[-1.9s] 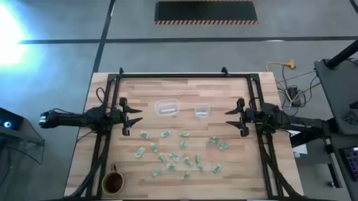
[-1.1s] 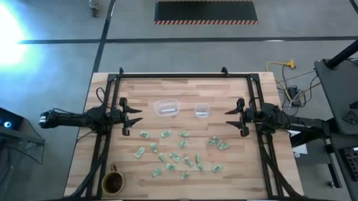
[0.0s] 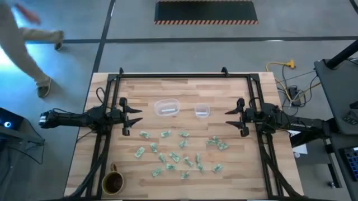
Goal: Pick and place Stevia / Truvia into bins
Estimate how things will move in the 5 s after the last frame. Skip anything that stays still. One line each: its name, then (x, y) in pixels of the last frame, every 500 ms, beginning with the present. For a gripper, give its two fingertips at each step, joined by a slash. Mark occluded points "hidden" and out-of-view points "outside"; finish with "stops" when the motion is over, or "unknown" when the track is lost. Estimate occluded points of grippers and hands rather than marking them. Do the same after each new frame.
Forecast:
robot's left gripper: (143, 112)/(143, 118) (143, 112)/(143, 118) (143, 112)/(143, 118) (143, 112)/(143, 118) (142, 112)/(143, 118) (143, 112)/(143, 118) (143, 113)/(143, 118) (142, 122)/(141, 128) (149, 126)/(147, 133) (158, 126)/(157, 132) (148, 132)/(147, 137)
robot's right gripper: (226, 122)/(225, 114) (226, 122)/(225, 114) (227, 120)/(226, 112) (230, 117)/(230, 109) (230, 117)/(229, 110) (228, 118)/(227, 111) (228, 119)/(226, 112) (227, 119)/(226, 113) (225, 121)/(224, 115) (224, 124)/(223, 117) (225, 127)/(223, 119)

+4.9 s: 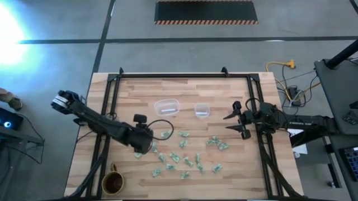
green sweetener packet: hidden hidden hidden hidden hidden (159, 112) hidden hidden hidden (170, 109) (170, 109)
robot's left gripper: (149, 130)/(149, 135) (146, 129)/(145, 134) (145, 130)/(145, 135) (145, 132)/(144, 137) (145, 134)/(145, 134) (159, 118)/(159, 118) (162, 106)/(162, 106) (167, 104)/(168, 106) (163, 105)/(164, 111) (159, 109)/(160, 114) (158, 109)/(159, 114)
robot's right gripper: (225, 127)/(223, 120) (225, 127)/(223, 119) (225, 127)/(223, 120) (225, 127)/(223, 120) (225, 127)/(222, 120) (225, 127)/(222, 120) (224, 127)/(222, 120) (224, 127)/(222, 120) (221, 131)/(219, 124) (219, 138)/(218, 131) (218, 145)/(218, 138)

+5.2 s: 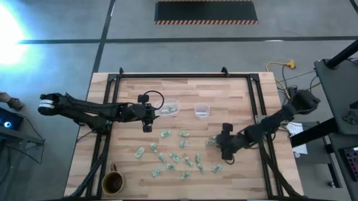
green sweetener packet: (216, 140) (216, 140) (216, 140) (214, 130) (205, 111) (203, 108) (202, 110) stops
robot's left gripper: (158, 109)/(159, 114) (158, 109)/(159, 114) (158, 109)/(159, 114) (158, 109)/(159, 114) (158, 109)/(159, 114) (158, 109)/(159, 114) (158, 109)/(159, 114) (159, 124)/(158, 129) (168, 130)/(168, 136) (169, 129)/(169, 134) (168, 132)/(167, 135)
robot's right gripper: (216, 146)/(217, 139) (217, 142)/(218, 136) (217, 139)/(218, 138) (215, 127)/(215, 127) (206, 111)/(206, 111) (204, 109)/(204, 109) (202, 110)/(203, 107) (202, 115)/(203, 110) (204, 117)/(204, 112) stops

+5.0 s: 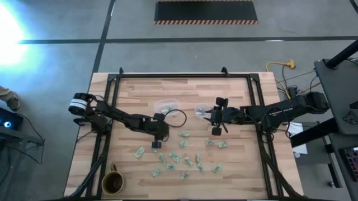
robot's left gripper: (168, 132)/(167, 135) (172, 123)/(172, 124) (169, 105)/(169, 105) (166, 102)/(166, 103) (165, 101)/(166, 105) (159, 103)/(160, 107) (155, 110)/(156, 115) (151, 111)/(152, 116) stops
robot's right gripper: (204, 117)/(205, 113) (204, 117)/(205, 113) (204, 117)/(205, 113) (204, 117)/(205, 113) (204, 118)/(204, 115) (209, 140)/(209, 137) (209, 145)/(209, 142) (208, 145)/(207, 141) (206, 144)/(206, 142) (206, 141)/(206, 141) (202, 128)/(202, 128)

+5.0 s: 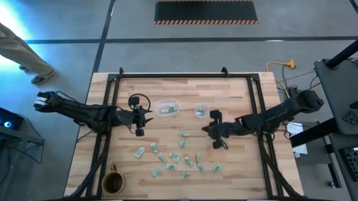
robot's left gripper: (152, 111)/(153, 117) (152, 111)/(153, 117) (152, 111)/(153, 117) (152, 111)/(153, 117) (157, 134)/(156, 139) (155, 140)/(154, 145) (153, 145)/(151, 149) (154, 144)/(153, 149) (155, 146)/(155, 147) (156, 144)/(156, 144) (159, 129)/(159, 129)
robot's right gripper: (202, 128)/(202, 128) (200, 110)/(200, 110) (199, 108)/(199, 108) (199, 109)/(200, 105) (201, 115)/(201, 111) (203, 122)/(203, 119) stops

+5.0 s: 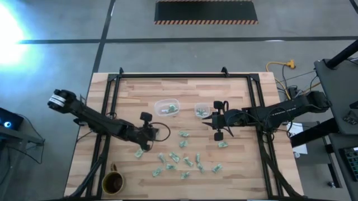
robot's left gripper: (159, 129)/(159, 129) (158, 115)/(158, 115) (162, 104)/(162, 104) (163, 102)/(163, 102) (164, 99)/(164, 100) (163, 98)/(164, 101) (161, 106)/(161, 110) (155, 122)/(155, 126) (152, 134)/(152, 138) stops
robot's right gripper: (203, 122)/(203, 120) (203, 122)/(203, 120) (203, 122)/(203, 120) (203, 122)/(203, 120) (203, 122)/(203, 120) (203, 122)/(203, 120) (204, 122)/(204, 121) (204, 123)/(204, 121) (204, 123)/(204, 121) (212, 141)/(212, 139) (219, 146)/(219, 144)

